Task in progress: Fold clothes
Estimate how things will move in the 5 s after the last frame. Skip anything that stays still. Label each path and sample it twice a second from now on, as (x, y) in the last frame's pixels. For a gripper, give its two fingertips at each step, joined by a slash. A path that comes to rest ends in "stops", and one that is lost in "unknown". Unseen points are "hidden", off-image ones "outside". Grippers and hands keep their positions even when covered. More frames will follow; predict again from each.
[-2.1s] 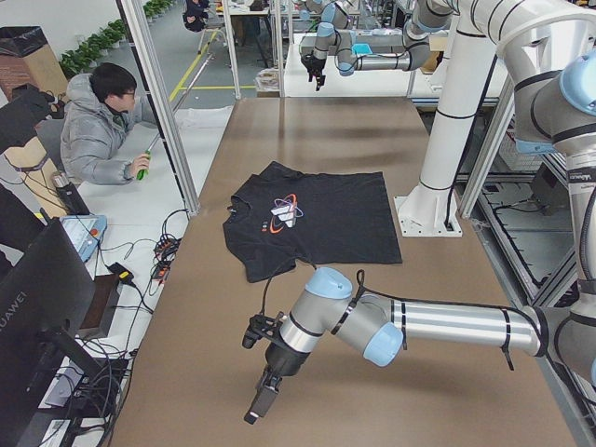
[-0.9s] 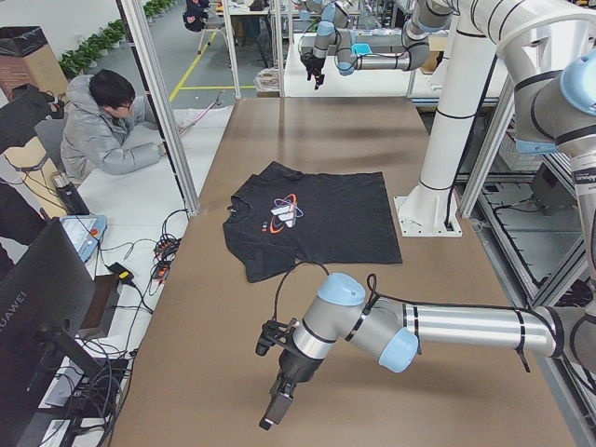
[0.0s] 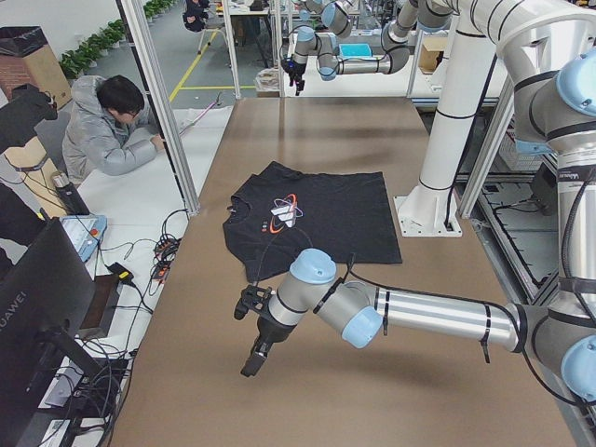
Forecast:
left gripper: (244, 375)/(250, 372) (248, 333)/(255, 332) (251, 295)/(260, 295) (247, 288)/(257, 288) (243, 281)/(253, 282) (247, 276)/(257, 275) (251, 270)/(261, 268) (255, 265)/(265, 260) stops
right gripper: (296, 95)/(299, 94) (288, 112)/(291, 112) (281, 129)/(284, 129) (277, 140)/(280, 140) (274, 151)/(277, 151) (273, 154)/(276, 154) (273, 157)/(276, 157) (273, 160)/(276, 160) (274, 164)/(278, 164) (276, 168)/(280, 168) (277, 169)/(280, 169)

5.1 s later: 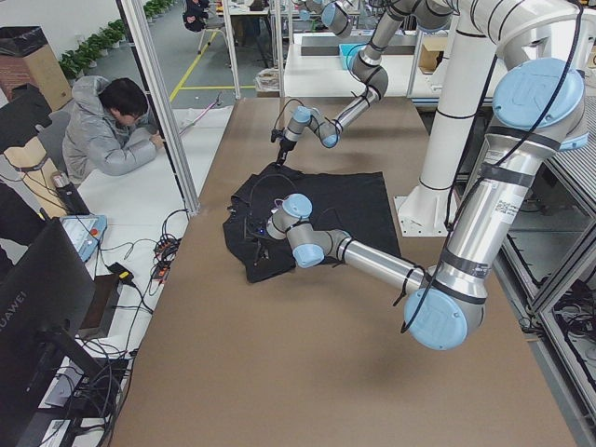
left gripper: (255, 264)/(266, 259) (255, 264)/(266, 259) (255, 264)/(266, 259) (255, 264)/(266, 259) (254, 265)/(265, 260) (254, 266)/(265, 261) (253, 266)/(264, 262) (253, 266)/(264, 261) (255, 269)/(267, 264) (262, 276)/(274, 272) (266, 282)/(275, 280)

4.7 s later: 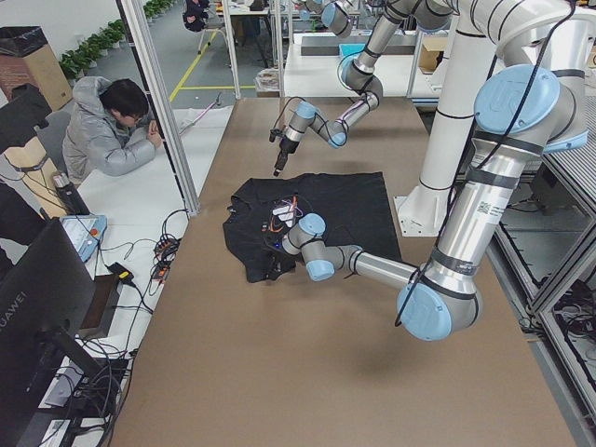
left gripper: (265, 279)/(277, 276) (266, 284)/(274, 283) (265, 280)/(274, 280) (264, 269)/(276, 269) (264, 256)/(277, 256) (263, 243)/(274, 244) (266, 238)/(275, 239) (269, 234)/(275, 235) (268, 236)/(276, 234) (265, 240)/(276, 235) (262, 241)/(274, 237)

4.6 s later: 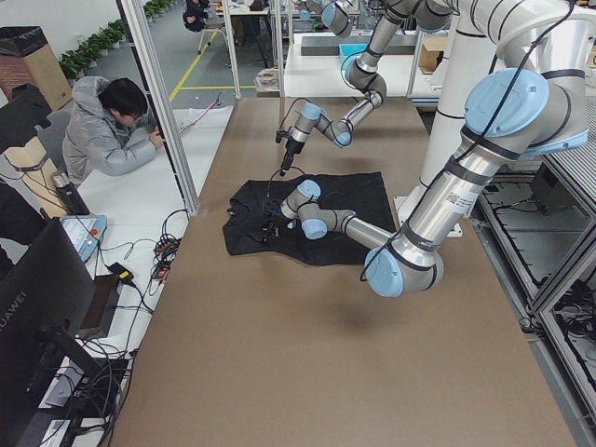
left gripper: (264, 241)/(277, 236) (262, 240)/(274, 237) (259, 239)/(270, 238) (256, 234)/(269, 234) (257, 226)/(269, 225) (256, 220)/(267, 219) (255, 219)/(266, 218) (260, 218)/(271, 218) (276, 218)/(287, 218) (305, 218)/(316, 217) (334, 218)/(345, 215)
right gripper: (280, 176)/(283, 176) (281, 176)/(284, 176) (281, 176)/(284, 176) (281, 176)/(284, 176) (281, 176)/(284, 176) (281, 176)/(284, 176) (281, 176)/(284, 176) (284, 171)/(287, 171) (296, 166)/(299, 166) (317, 160)/(321, 160) (339, 155)/(343, 155)

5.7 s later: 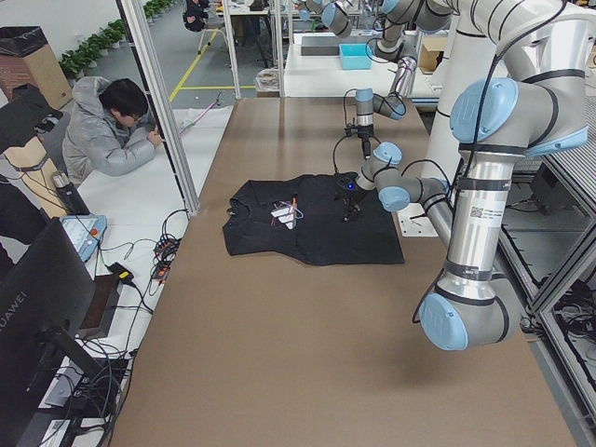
left gripper: (345, 221)/(355, 219) (345, 221)/(355, 219) (344, 221)/(354, 219) (344, 221)/(354, 219) (344, 221)/(354, 219) (344, 221)/(354, 219) (349, 223)/(359, 222) (362, 231)/(372, 230) (378, 245)/(387, 243) (390, 255)/(398, 255) (398, 262)/(405, 262)
right gripper: (366, 161)/(370, 161) (371, 168)/(374, 168) (372, 171)/(376, 171) (374, 174)/(377, 174) (375, 174)/(378, 174) (375, 173)/(377, 173) (372, 169)/(374, 169) (367, 165)/(369, 165) stops

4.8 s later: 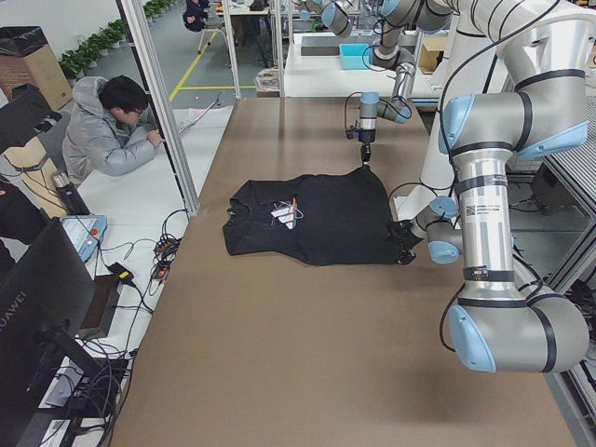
black printed T-shirt: (316, 218) (316, 218) (316, 218) (315, 218) (314, 216) (317, 213) (324, 210) (332, 206) (326, 208) (320, 210) (313, 212)
left gripper: (398, 263)/(405, 263) (398, 261)/(404, 262) (398, 260)/(403, 261) (398, 256)/(401, 258) (391, 236)/(395, 238) (390, 218)/(394, 221) (394, 203)/(397, 206) (398, 188)/(401, 190) (385, 194)/(388, 197) (370, 202)/(373, 205) (355, 211)/(359, 213)
right gripper: (365, 166)/(367, 166) (365, 166)/(367, 166) (365, 166)/(367, 166) (365, 165)/(367, 165) (368, 161)/(370, 161) (370, 154)/(372, 154) (372, 142)/(374, 142) (374, 131)/(376, 131) (362, 132)/(364, 132) (348, 134)/(350, 134) (335, 136)/(336, 136)

